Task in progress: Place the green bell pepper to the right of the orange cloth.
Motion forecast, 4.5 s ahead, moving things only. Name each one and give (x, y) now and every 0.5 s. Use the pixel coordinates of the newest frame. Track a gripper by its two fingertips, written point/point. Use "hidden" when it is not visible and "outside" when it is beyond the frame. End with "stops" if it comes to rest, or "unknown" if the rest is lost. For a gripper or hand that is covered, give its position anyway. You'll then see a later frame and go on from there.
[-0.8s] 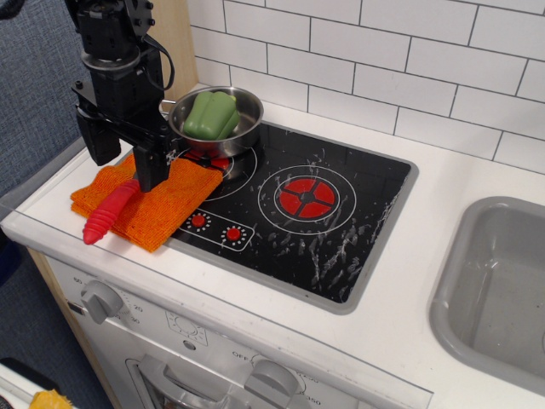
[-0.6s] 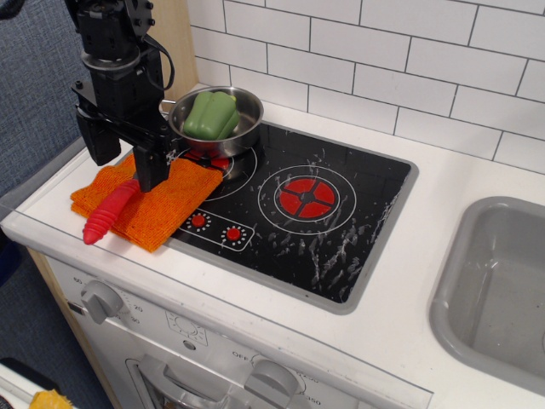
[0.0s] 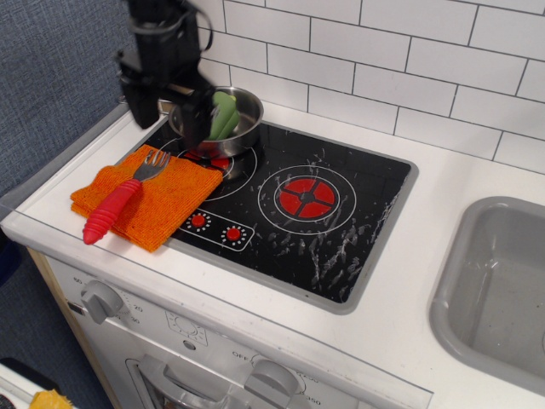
green bell pepper: (211, 116) (209, 115) (200, 112) (205, 102) (218, 92) (252, 174) (268, 217) (272, 235) stops
black robot gripper: (146, 124)/(194, 145) (165, 106)/(213, 120) (170, 118)/(210, 129) (177, 105)/(215, 115) (186, 94)/(226, 107) (221, 170)/(260, 194) (237, 207)/(276, 239) (239, 215)/(286, 251) (225, 193)/(279, 226) (207, 179)/(260, 214)

